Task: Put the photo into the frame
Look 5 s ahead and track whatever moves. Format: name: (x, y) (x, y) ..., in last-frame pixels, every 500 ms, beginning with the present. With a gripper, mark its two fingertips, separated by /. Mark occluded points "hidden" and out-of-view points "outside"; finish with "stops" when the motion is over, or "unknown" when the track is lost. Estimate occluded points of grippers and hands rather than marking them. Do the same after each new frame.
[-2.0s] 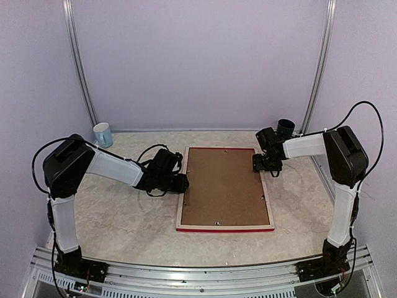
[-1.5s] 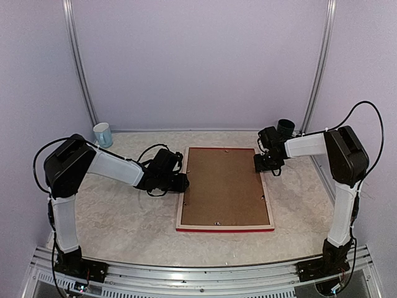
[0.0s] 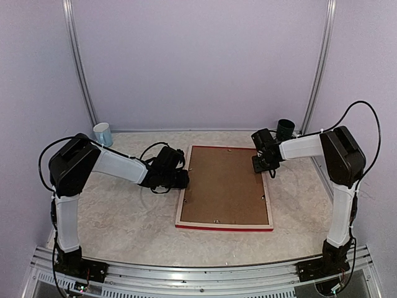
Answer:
robot's left gripper: (183, 181)/(187, 181) (182, 181)/(187, 181) (182, 180)/(186, 181) (183, 180)/(187, 180) (182, 181)/(188, 181) (179, 182)/(188, 182) (179, 183)/(189, 184) (185, 180)/(198, 184) (217, 201)/(223, 215) (229, 228)/(229, 245) (225, 227)/(226, 241)
robot's right gripper: (259, 167)/(269, 165) (257, 169)/(271, 166) (254, 175)/(272, 173) (259, 197)/(277, 192) (261, 199)/(279, 193) (260, 198)/(278, 192) (259, 203)/(277, 194) (258, 201)/(276, 191) (259, 195)/(280, 186) stops

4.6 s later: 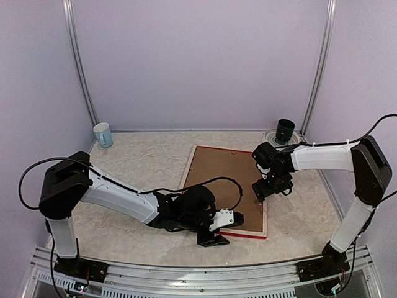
robot's left gripper: (227, 228)/(228, 244) (225, 227)/(226, 239) (226, 226)/(227, 234) (230, 227)/(231, 232) (230, 227)/(231, 232) (230, 227)/(231, 231) (232, 226)/(234, 230) (232, 225)/(234, 230) stops

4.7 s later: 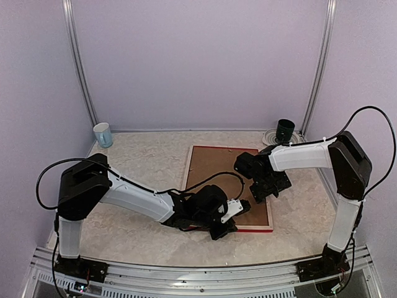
red-edged wooden picture frame: (225, 188) (224, 185) (221, 181) (221, 181) (221, 181) (221, 181) (217, 181) (209, 183) (202, 185) stops
robot's left gripper: (232, 223)/(234, 227) (232, 221)/(234, 225) (211, 201)/(216, 205) (198, 183)/(212, 192) (175, 177)/(197, 183) (168, 178)/(188, 179) (178, 179)/(196, 179) (168, 172)/(186, 170) (146, 155)/(166, 148) (147, 185)/(169, 177) (147, 203)/(169, 193)
robot's right gripper: (264, 199)/(285, 187) (262, 195)/(284, 184) (258, 184)/(282, 176) (252, 174)/(276, 170) (251, 183)/(273, 183) (248, 186)/(269, 188) (242, 193)/(262, 194) (220, 215)/(241, 212) (226, 192)/(248, 190) (249, 154)/(269, 157) (249, 149)/(265, 153)

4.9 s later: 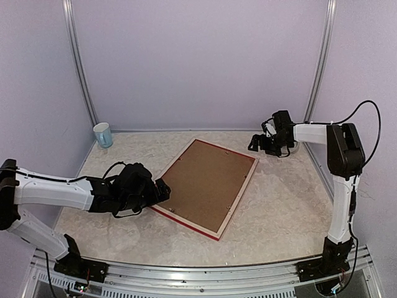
robot's left gripper: (148, 200)/(169, 190) (151, 215)/(172, 205) (154, 209)/(175, 198) (149, 197)/(169, 187) (150, 184)/(170, 175) (151, 179)/(171, 172) (146, 184)/(164, 180) (145, 185)/(159, 182) (146, 185)/(157, 183) (144, 186)/(157, 184) (143, 187)/(155, 185)
robot's right gripper: (249, 148)/(266, 152) (243, 151)/(257, 156) (246, 158)/(260, 162) (251, 177)/(268, 179) (253, 196)/(271, 196) (251, 194)/(270, 195) (254, 194)/(274, 194) stops

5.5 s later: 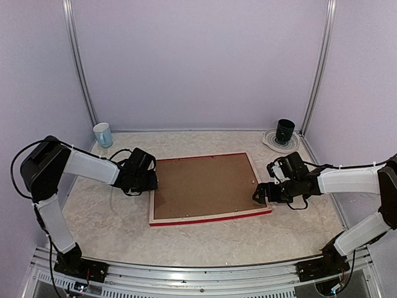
robot's left gripper: (147, 185)/(155, 183) (143, 185)/(154, 182) (148, 180)/(159, 178) (148, 182)/(158, 180) (146, 183)/(156, 182) (149, 181)/(154, 180) (146, 181)/(154, 180) (138, 181)/(153, 178) (141, 182)/(156, 180) stops
robot's right gripper: (253, 197)/(273, 198) (253, 198)/(273, 198) (253, 198)/(273, 198) (253, 199)/(273, 198) (253, 200)/(273, 199) (252, 200)/(272, 200) (253, 198)/(273, 197) (253, 173)/(274, 173) (250, 181)/(268, 182) (250, 180)/(264, 180) (250, 180)/(262, 180)

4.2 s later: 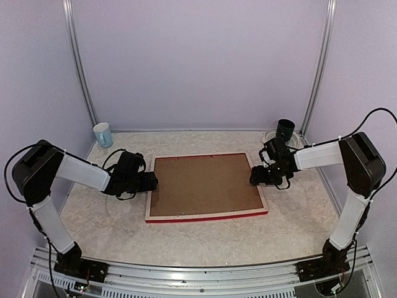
robot's right gripper: (251, 180)/(266, 181) (250, 180)/(262, 180) (250, 180)/(262, 180) (254, 183)/(266, 182) (256, 181)/(265, 180) (255, 181)/(262, 180) (253, 180)/(265, 177) (252, 182)/(261, 179) stops

